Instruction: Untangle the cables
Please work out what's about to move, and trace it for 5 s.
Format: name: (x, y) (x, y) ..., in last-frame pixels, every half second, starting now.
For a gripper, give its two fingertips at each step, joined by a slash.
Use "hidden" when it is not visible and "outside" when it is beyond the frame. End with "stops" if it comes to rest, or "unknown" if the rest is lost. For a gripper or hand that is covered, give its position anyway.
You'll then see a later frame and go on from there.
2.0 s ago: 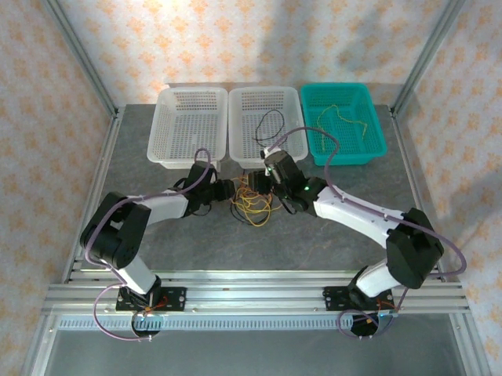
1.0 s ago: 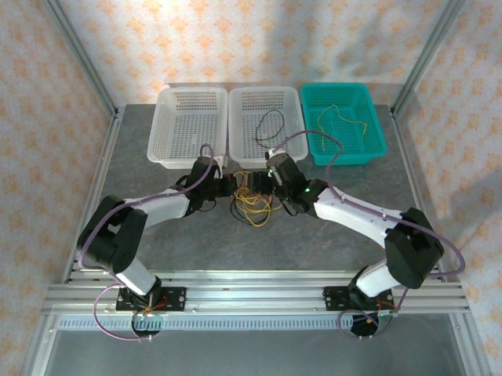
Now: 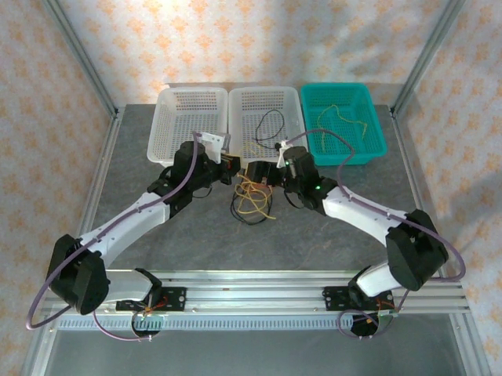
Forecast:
yellow cable: (254, 199) (252, 197) (250, 195) (248, 194) stops
robot's left gripper: (241, 158)/(241, 158) (241, 157)/(241, 157) (239, 155)/(239, 156) (237, 155)/(237, 155) (239, 154)/(239, 154) (239, 154)/(239, 154) (239, 154)/(240, 154) (233, 158)/(233, 158) stops
robot's right gripper: (249, 168)/(269, 169) (253, 173)/(271, 177) (263, 171)/(282, 172) (262, 182)/(277, 180) (246, 188)/(261, 187) (238, 178)/(254, 180) (239, 178)/(249, 180) (246, 175)/(250, 176) (247, 175)/(255, 177) (234, 182)/(248, 184) (235, 182)/(246, 184)

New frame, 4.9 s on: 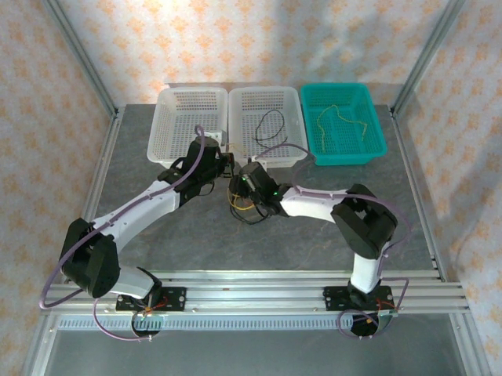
yellow cable: (238, 161) (238, 161) (236, 161) (222, 153) (226, 141) (247, 143) (257, 150) (261, 154) (262, 157) (265, 156) (269, 152)
yellow cable: (245, 194) (246, 187) (250, 183) (263, 186) (259, 198) stops
yellow cable: (246, 190) (246, 185) (249, 179) (262, 184) (258, 195) stops
robot's left gripper: (231, 158)/(231, 158) (231, 158)/(231, 158) (225, 158)/(226, 158) (211, 152)/(211, 152) (216, 140)/(217, 140) (234, 141)/(234, 141) (248, 153)/(248, 153) (254, 155)/(254, 156) (255, 155)/(255, 156) (255, 156)/(255, 156) (256, 151)/(257, 151)
robot's right gripper: (234, 182)/(247, 184) (240, 181)/(243, 181) (252, 176)/(253, 177) (270, 177)/(271, 177) (260, 184)/(267, 185) (290, 153)/(305, 155) (281, 137)/(293, 133) (276, 144)/(287, 139) (276, 145)/(286, 139) (275, 150)/(282, 146) (281, 150)/(281, 150)

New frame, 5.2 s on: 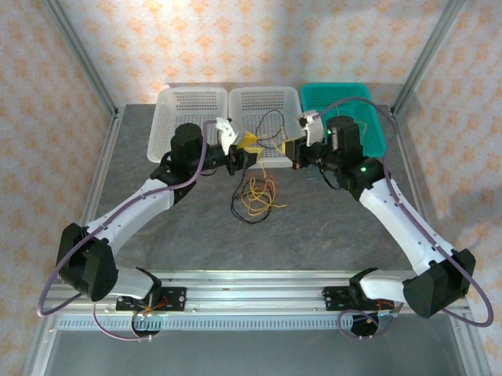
yellow cable: (271, 150) (308, 125) (334, 117) (331, 113) (345, 130) stops
robot's left gripper: (257, 139)/(262, 149) (235, 116)/(259, 132) (233, 121)/(257, 119) (274, 119)/(295, 117) (293, 123)/(313, 120) (274, 132)/(297, 131) (244, 156)/(268, 157) (224, 183)/(247, 179) (218, 191)/(237, 183) (221, 190)/(239, 182) (225, 193)/(242, 186)
robot's right gripper: (285, 144)/(285, 144) (337, 124)/(337, 124) (349, 120)/(349, 120) (344, 114)/(344, 114) (338, 121)/(346, 127) (342, 106)/(354, 115) (297, 136)/(312, 139) (268, 168)/(281, 172) (266, 179)/(278, 183) (263, 183)/(271, 186) (264, 186)/(264, 186)

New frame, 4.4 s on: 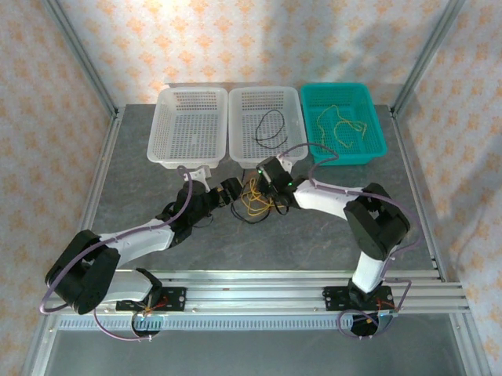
yellow cable: (260, 200) (260, 201) (260, 202) (262, 199) (265, 190) (275, 183) (282, 179) (280, 180) (276, 183) (276, 188) (278, 193)
robot's left gripper: (221, 189)/(239, 182) (224, 192)/(241, 185) (233, 188)/(249, 182) (239, 189)/(254, 184) (239, 194)/(248, 191) (235, 199)/(245, 195) (232, 200)/(244, 196) (234, 189)/(248, 186) (231, 188)/(245, 187) (232, 185)/(247, 183) (233, 184)/(248, 182)
robot's right gripper: (263, 183)/(272, 186) (264, 185)/(265, 185) (267, 183)/(267, 183) (270, 179)/(270, 179) (282, 171)/(282, 171) (299, 167)/(299, 167) (310, 170)/(310, 170) (302, 164)/(302, 164) (298, 166)/(298, 166) (294, 173)/(294, 173) (295, 167)/(295, 167)

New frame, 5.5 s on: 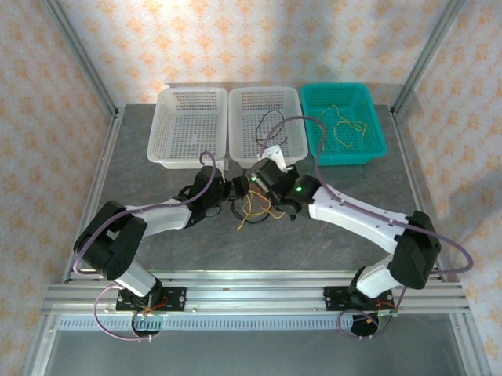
yellow cable: (278, 196) (288, 178) (306, 162) (324, 146) (342, 130) (339, 115) (334, 116) (338, 127) stops
robot's left gripper: (232, 184)/(247, 181) (228, 184)/(243, 181) (218, 169)/(235, 166) (240, 136)/(258, 135) (265, 115)/(282, 114) (280, 111)/(297, 111) (285, 111)/(302, 111) (282, 127)/(299, 127) (268, 134)/(287, 135) (245, 163)/(263, 162) (226, 183)/(243, 180)
robot's right gripper: (280, 171)/(280, 171) (289, 167)/(289, 167) (303, 155)/(303, 155) (350, 127)/(350, 127) (377, 115)/(377, 115) (372, 102)/(372, 102) (357, 107)/(357, 107) (356, 114)/(363, 121) (345, 118)/(357, 127) (304, 143)/(319, 146) (286, 169)/(301, 169)

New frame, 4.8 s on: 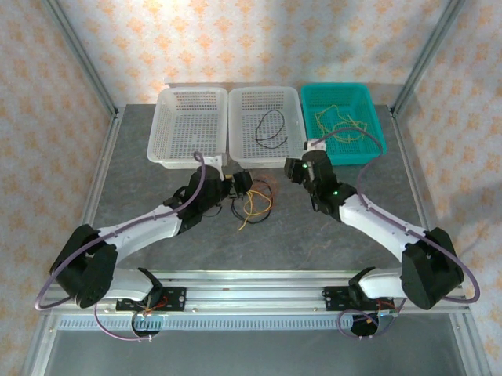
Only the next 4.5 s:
yellow cable: (253, 204) (253, 204) (253, 204) (252, 203) (250, 201) (251, 201) (257, 185) (268, 153) (282, 124) (288, 113)
thin orange cable: (262, 188) (262, 188) (262, 188) (260, 188) (260, 191) (260, 192) (262, 190) (264, 184) (267, 176) (266, 183)
robot's left gripper: (232, 177)/(249, 175) (221, 192)/(237, 188) (219, 190)/(231, 184) (221, 192)/(232, 186) (222, 192)/(233, 187) (220, 189)/(233, 184) (216, 181)/(230, 177) (214, 179)/(228, 175) (223, 171)/(239, 170) (256, 160)/(274, 168)
robot's right gripper: (291, 160)/(305, 161) (275, 177)/(292, 174) (262, 196)/(273, 188) (257, 200)/(265, 193) (261, 196)/(263, 195) (264, 195)/(264, 195) (272, 178)/(272, 178) (285, 154)/(285, 154) (305, 123)/(305, 123) (306, 118)/(306, 118)

